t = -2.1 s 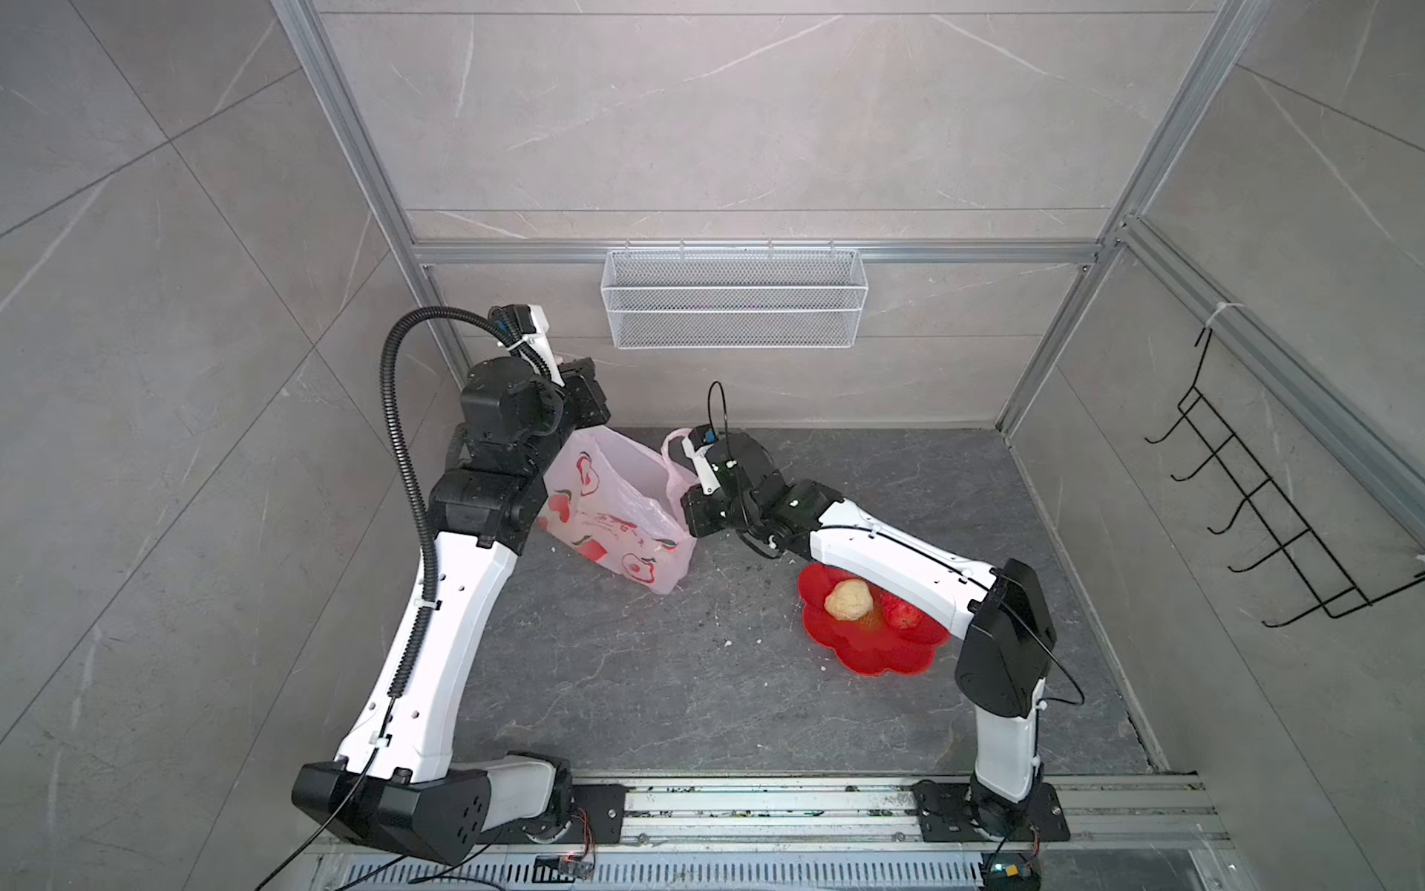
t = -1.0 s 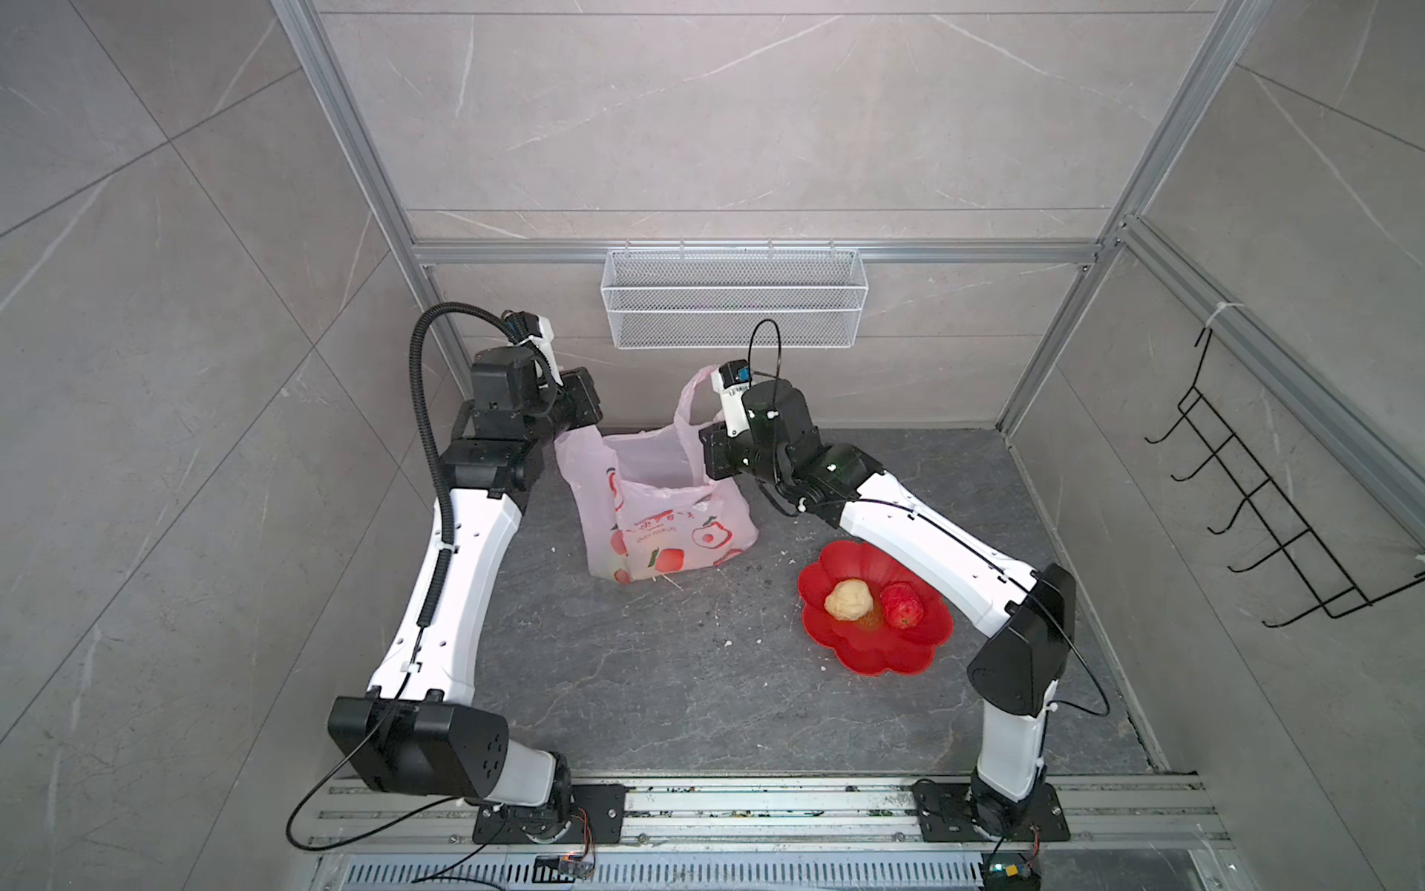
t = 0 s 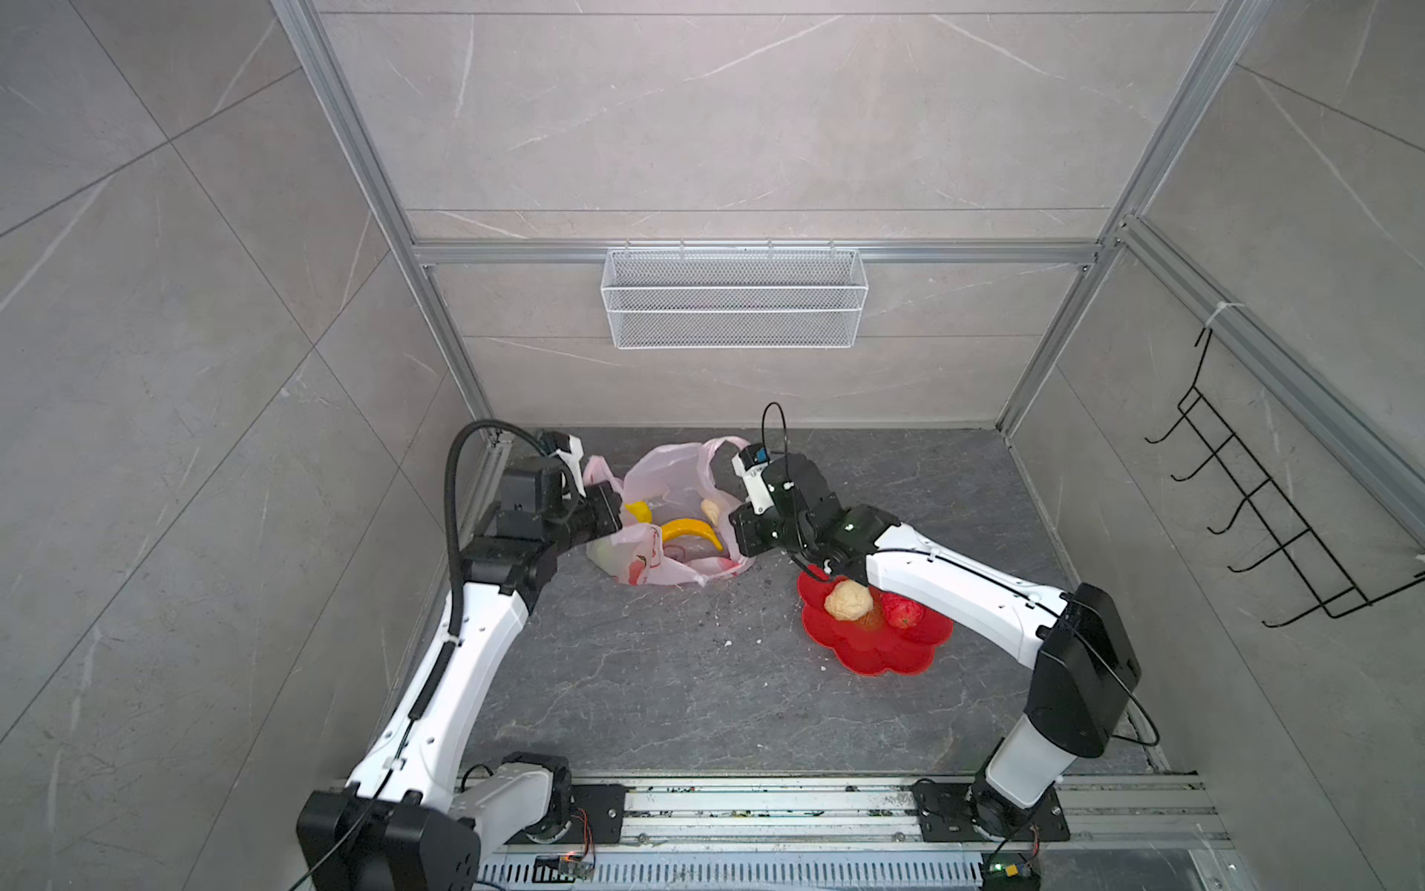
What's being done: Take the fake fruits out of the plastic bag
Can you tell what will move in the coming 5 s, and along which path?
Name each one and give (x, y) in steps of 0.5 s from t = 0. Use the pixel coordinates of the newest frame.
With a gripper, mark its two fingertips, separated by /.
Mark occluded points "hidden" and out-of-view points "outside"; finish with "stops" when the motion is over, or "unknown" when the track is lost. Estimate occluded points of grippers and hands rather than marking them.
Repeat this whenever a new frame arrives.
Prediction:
pink plastic bag: (675, 515) (676, 551) (682, 570) (689, 565) (692, 564) (695, 565) (693, 566) (688, 564) (682, 562) stops
robot's left gripper: (619, 500)/(621, 499) (601, 613)/(602, 612) (606, 638)/(608, 638) (613, 636)/(614, 636) (606, 627)/(607, 626) (594, 631)/(595, 630) (589, 641)/(591, 640) (587, 653)/(588, 652) stops
robot's right gripper: (729, 520)/(733, 518) (748, 591)/(753, 590) (786, 583)/(792, 582) (789, 551)/(812, 548) (743, 582)/(776, 570) (682, 602)/(705, 593) (674, 582)/(695, 580) (653, 556)/(683, 559) stops

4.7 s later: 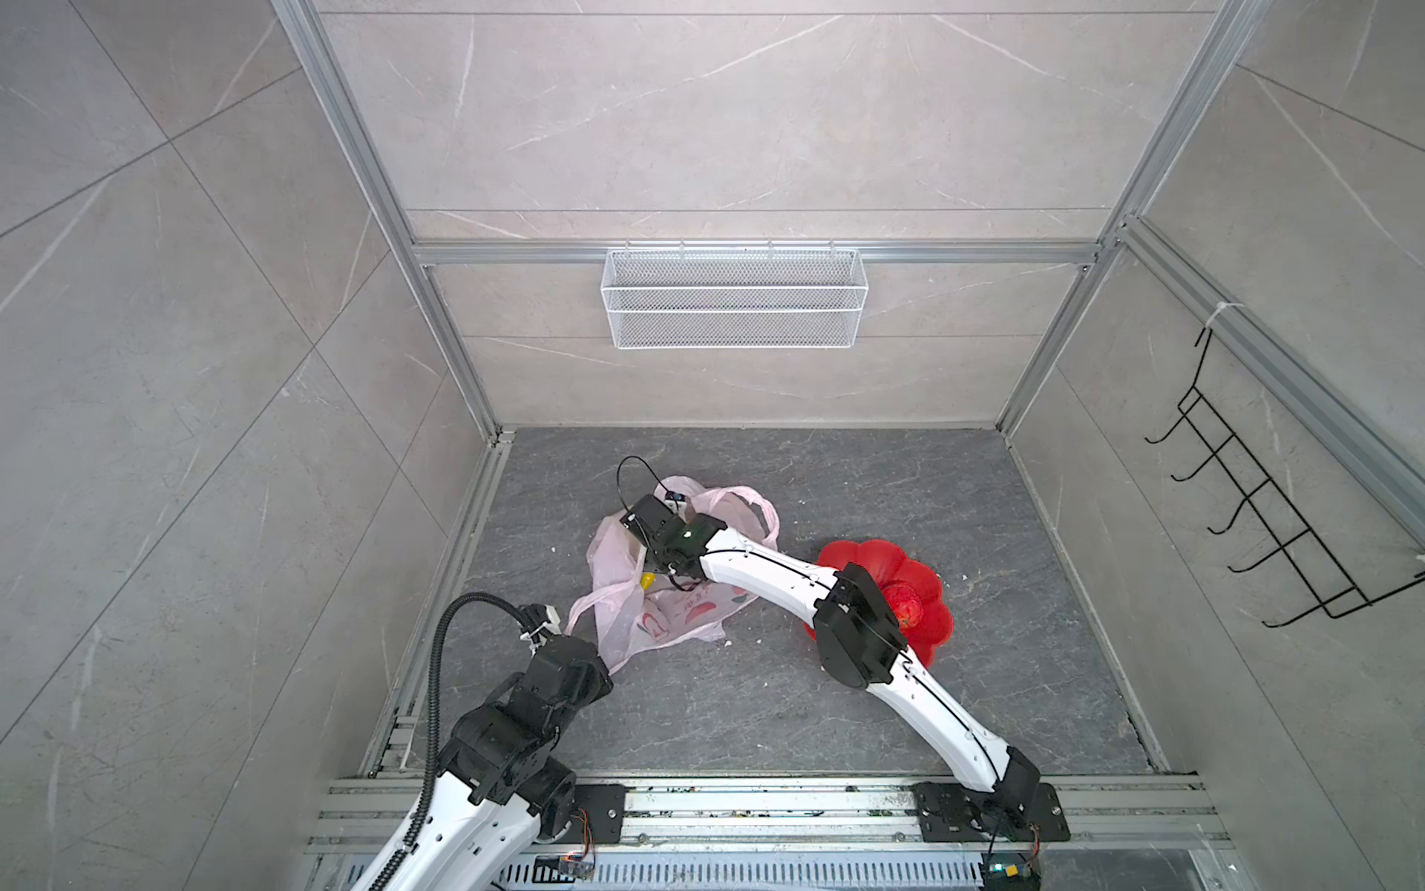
pink plastic bag: (672, 564) (671, 564) (673, 561) (684, 552) (686, 549) (692, 541) stops
yellow banana: (666, 546) (671, 549) (680, 553) (686, 550) (685, 574) (710, 601) (822, 606) (819, 599) (829, 600) stops
robot's left gripper: (589, 658)/(591, 658) (589, 658)/(590, 658) (589, 658)/(590, 657) (597, 630)/(598, 629) (611, 597)/(612, 596) (612, 573)/(613, 572) (604, 561)/(605, 560) stops
robot's right gripper: (649, 553)/(673, 555) (655, 558)/(680, 559) (667, 562)/(680, 562) (666, 560)/(679, 559) (660, 577)/(672, 573) (705, 621)/(717, 615) (814, 618)/(827, 614) (809, 605)/(821, 604) (817, 608)/(829, 607) stops

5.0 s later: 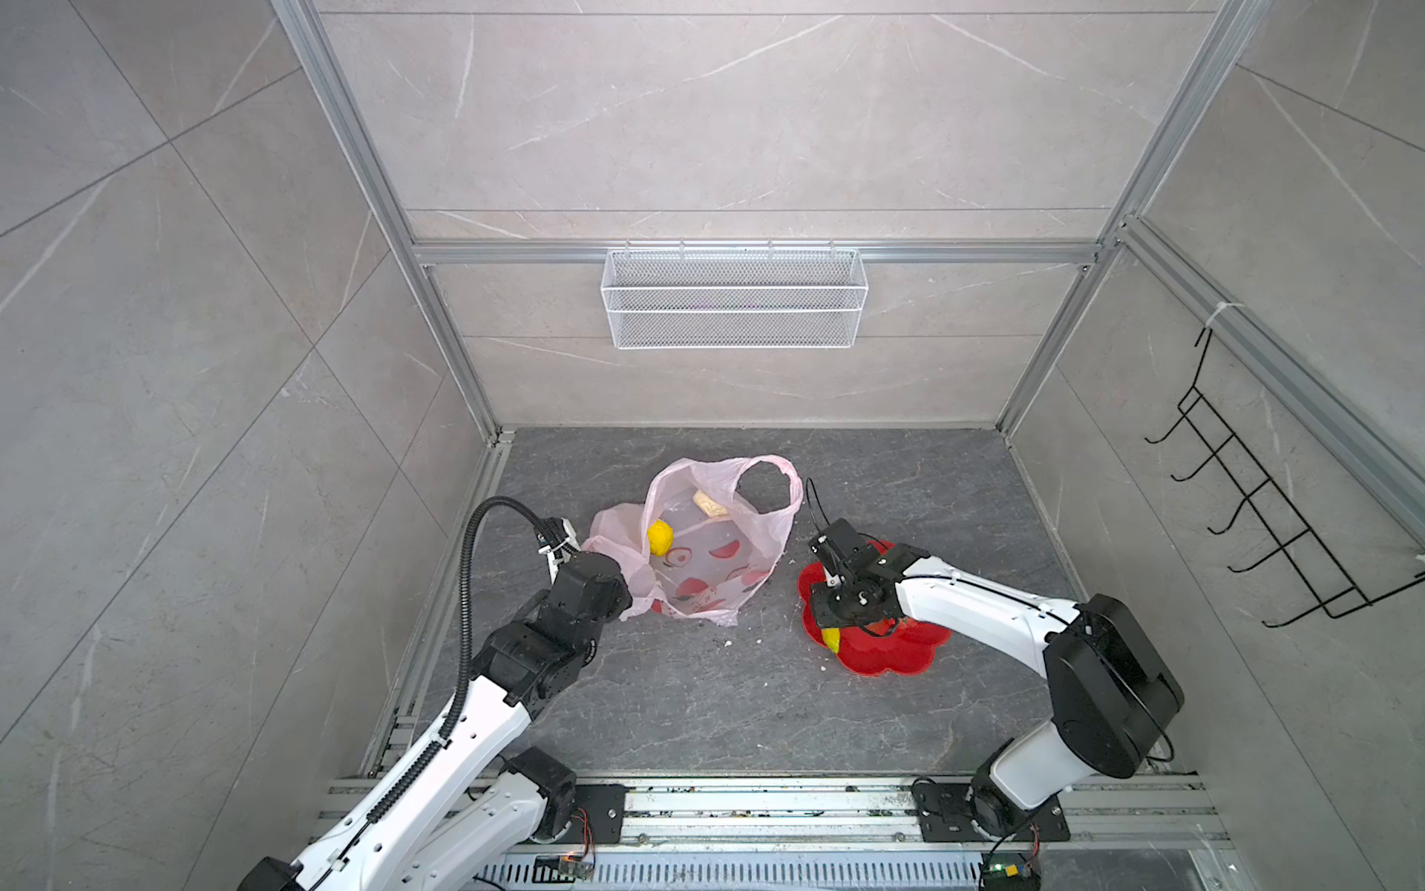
pink plastic bag: (699, 539) (699, 539) (699, 539) (690, 552) (684, 559) (672, 555) stops
yellow lemon: (659, 537) (659, 537) (659, 537) (659, 539) (655, 546) (641, 559) (637, 552) (634, 552) (630, 550) hidden hidden
robot's left gripper: (597, 569)/(598, 569) (594, 571)/(595, 570) (589, 582)/(591, 582) (588, 623)/(590, 622) (579, 631)/(580, 631) (573, 635)/(575, 634) (580, 639)/(581, 639) (581, 643)/(582, 642) (580, 643)/(581, 642) (579, 641)/(580, 641) (584, 620)/(585, 619)
robot's right gripper: (816, 614)/(835, 612) (816, 613)/(842, 610) (815, 577)/(844, 573) (703, 587)/(730, 573) (654, 586)/(687, 571) (639, 555)/(677, 542) (631, 541)/(674, 530) (627, 538)/(671, 532) (626, 531)/(664, 527) (634, 534)/(664, 530) (643, 555)/(673, 547)

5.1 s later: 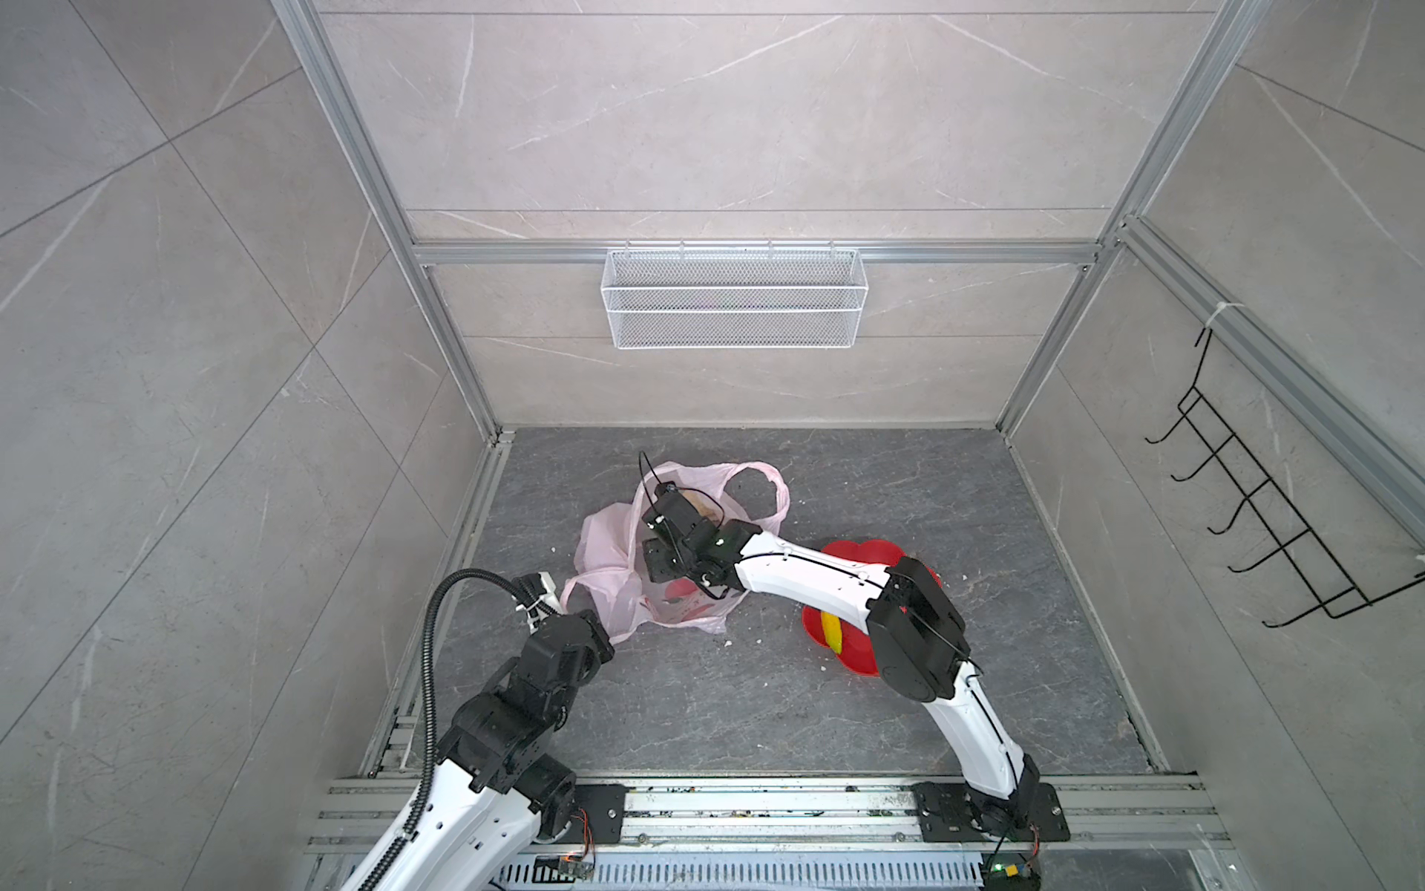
yellow lemon: hidden hidden (733, 557) hidden (893, 648) (886, 647) (877, 644) (871, 641) (868, 639) (868, 639) hidden
robot's left gripper: (586, 615)/(587, 614) (609, 587)/(610, 586) (613, 568)/(615, 567) (617, 564)/(619, 563) (617, 564)/(619, 563) (617, 564)/(618, 563) (615, 564)/(616, 563) (612, 566)/(613, 565) (603, 581)/(605, 581) (594, 591)/(596, 590) (564, 619)/(566, 618)
robot's right gripper: (648, 557)/(677, 548) (675, 559)/(705, 548) (764, 576)/(796, 566) (868, 611)/(903, 611) (878, 629)/(913, 629) (866, 631)/(901, 633) (854, 633)/(895, 635) (851, 618)/(897, 620) (759, 569)/(800, 557) (651, 580)/(686, 566) (638, 564)/(671, 552)

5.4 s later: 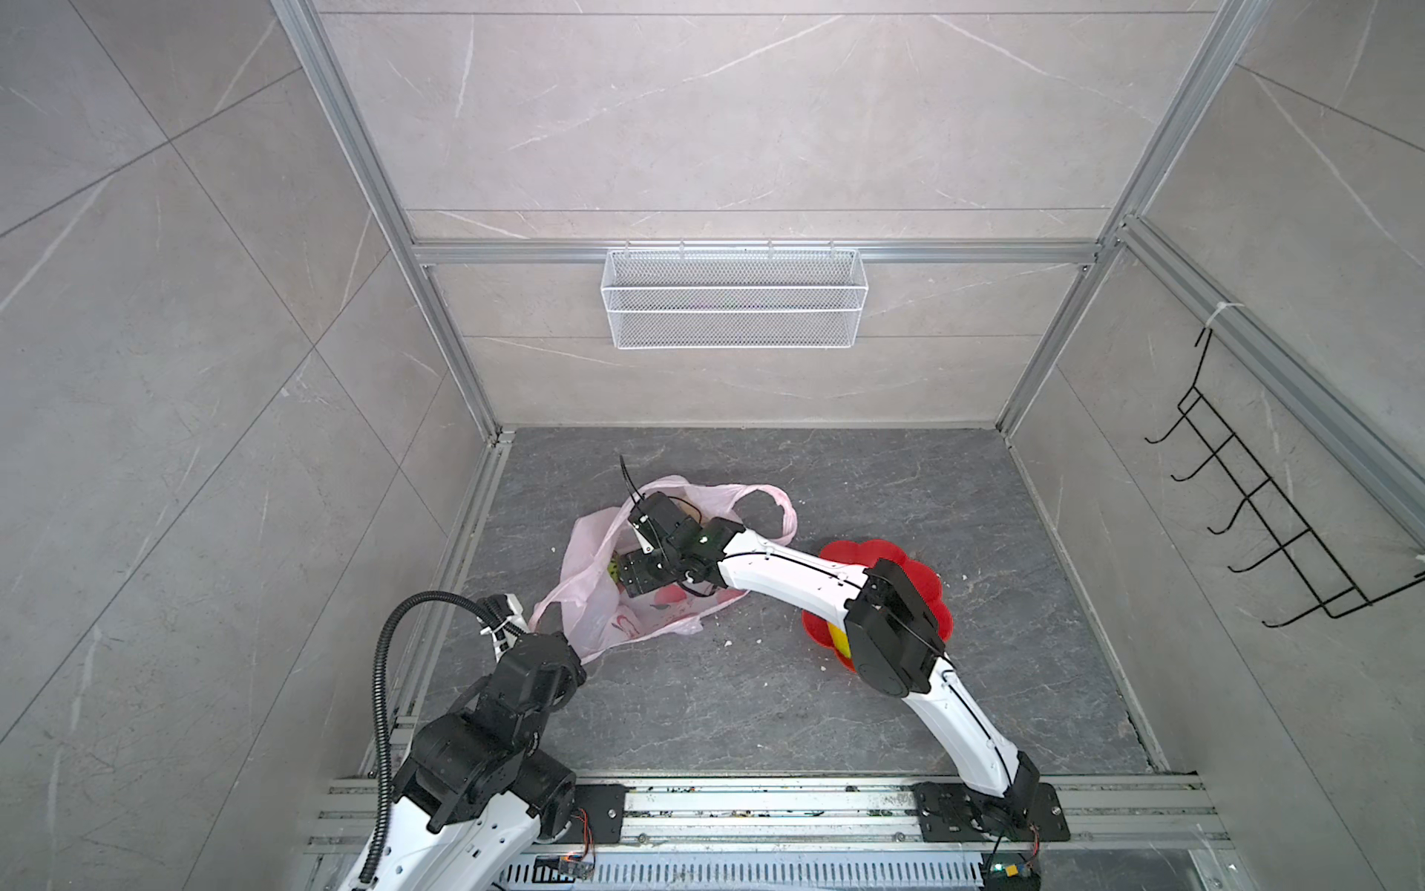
robot's left gripper: (554, 642)/(555, 641) (559, 639)/(561, 639) (561, 638)/(562, 637) (594, 617)/(595, 616) (604, 617)/(605, 617) (601, 635)/(602, 635) (608, 636)/(609, 636) (617, 630)/(618, 630) (613, 654)/(614, 654) (619, 641)/(620, 641) (621, 630)/(622, 629)
robot's right gripper: (620, 578)/(655, 564) (630, 546)/(667, 533) (658, 514)/(698, 498) (667, 519)/(706, 499) (663, 508)/(703, 488) (669, 497)/(709, 479) (663, 503)/(702, 483) (666, 499)/(704, 479) (657, 524)/(694, 501) (647, 509)/(685, 485) (649, 494)/(684, 474)

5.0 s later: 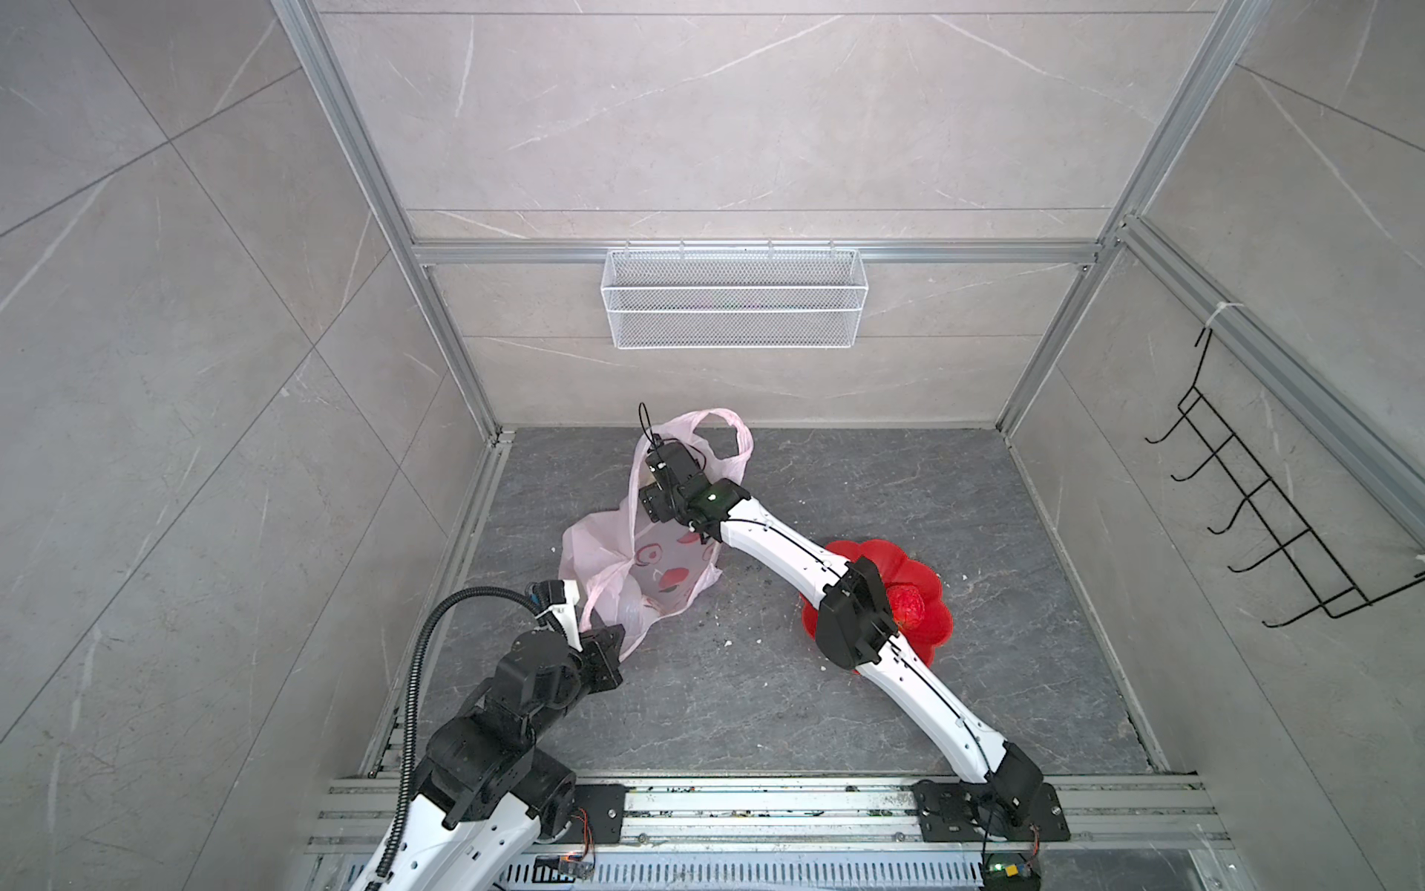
pink plastic bag: (648, 541) (651, 532) (654, 527) (651, 524) (657, 515) (666, 504) (675, 493) (680, 481) (688, 465) (680, 453) (693, 514)
beige fake fruit: hidden (657, 492) (662, 491) (663, 490) (672, 513) (683, 543) (692, 570) (692, 568) hidden hidden hidden
robot's left gripper: (621, 630)/(623, 630) (603, 601)/(605, 601) (596, 585)/(598, 585) (591, 591)/(592, 591) (595, 587)/(597, 586) (597, 515)/(599, 514) (594, 518)/(595, 518) (598, 483)/(600, 482) (609, 421)/(610, 421) (622, 376)/(624, 375) (639, 528)/(640, 528)
robot's right gripper: (648, 493)/(684, 473) (645, 540)/(681, 513) (702, 501)/(747, 478) (692, 493)/(732, 477) (680, 454)/(687, 451) (659, 414)/(662, 412) (660, 419)/(662, 418) (665, 410)/(667, 409) (699, 385)/(702, 384) (704, 378)/(706, 376) (758, 506)/(764, 503)

